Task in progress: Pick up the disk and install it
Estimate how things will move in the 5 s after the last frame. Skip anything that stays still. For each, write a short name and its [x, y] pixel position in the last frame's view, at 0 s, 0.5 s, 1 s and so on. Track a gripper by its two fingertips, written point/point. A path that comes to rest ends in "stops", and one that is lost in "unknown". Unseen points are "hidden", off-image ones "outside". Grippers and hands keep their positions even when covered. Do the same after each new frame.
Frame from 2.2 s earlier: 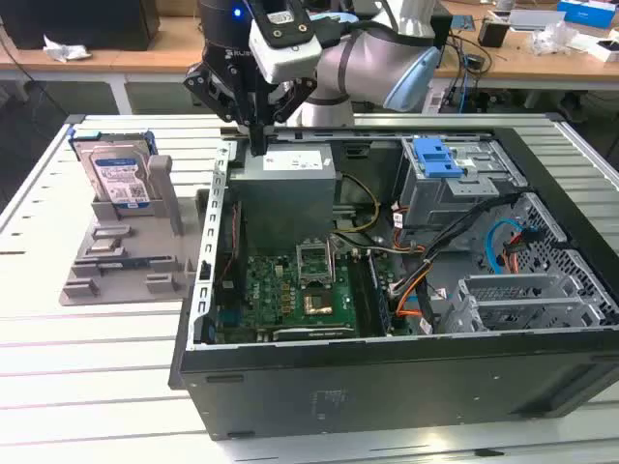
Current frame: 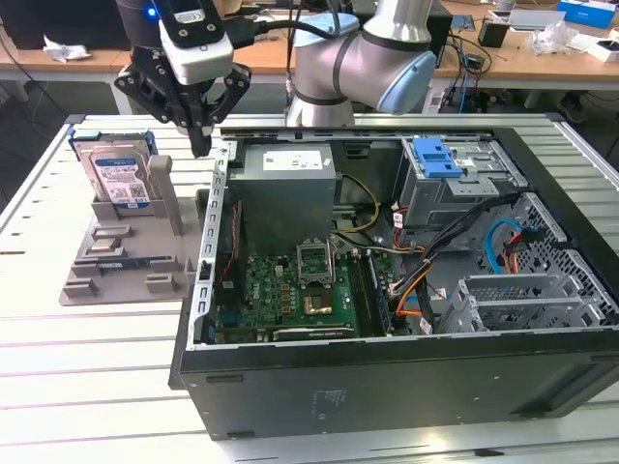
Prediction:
gripper: [207, 154]/[206, 154] [195, 155]/[194, 155] [188, 155]/[188, 155] [180, 155]/[180, 155] [169, 156]/[169, 156] [155, 156]/[155, 156] [135, 155]/[134, 155] [116, 152]/[115, 152] [103, 148]/[102, 148] [94, 143]/[94, 143] [93, 135]/[93, 135]

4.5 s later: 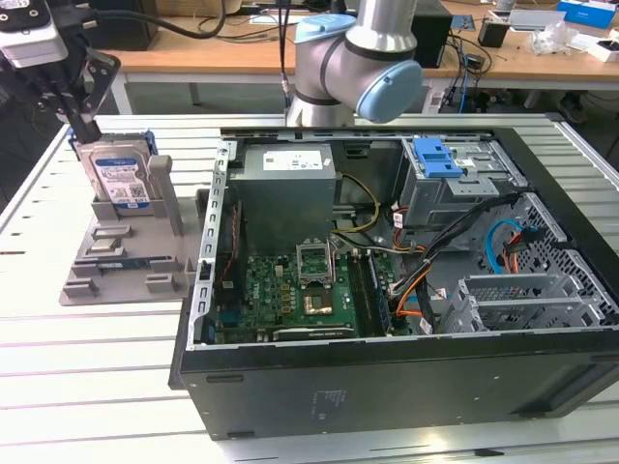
gripper: [94, 143]/[94, 143] [93, 135]/[93, 135] [86, 130]/[85, 130] [77, 126]/[77, 126] stops

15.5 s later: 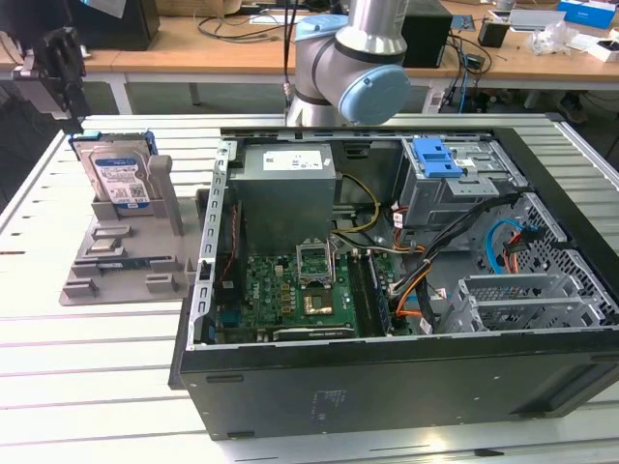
gripper: [84, 119]/[76, 135] [90, 120]/[83, 136] [94, 126]/[88, 141] [97, 132]/[91, 147] [100, 138]/[94, 154] [103, 144]/[97, 160] [106, 152]/[100, 167] [106, 154]/[101, 169] stops

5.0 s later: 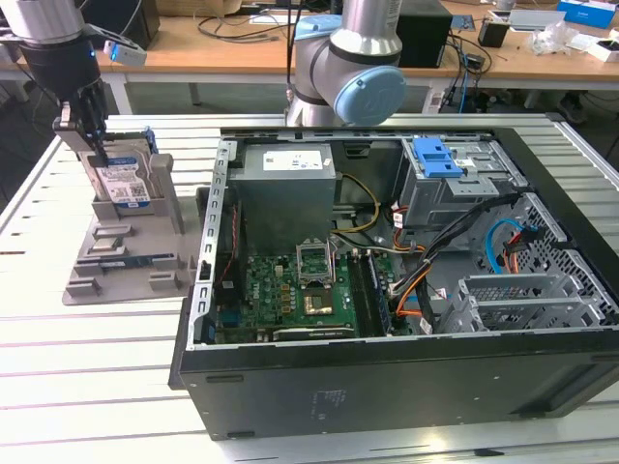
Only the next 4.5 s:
hard drive in blue caddy: [120, 172] [120, 172] [119, 171] [118, 166] [115, 158] [112, 149] [110, 140] [108, 131] [106, 123] [103, 116]
gripper: [106, 157]/[102, 168] [106, 157]/[102, 168] [106, 156]/[102, 167] [103, 149]/[99, 160] [101, 143]/[97, 153] [97, 131]/[92, 141] [92, 120]/[88, 130] [89, 111]/[84, 121] [86, 105]/[81, 115] [83, 97]/[78, 107]

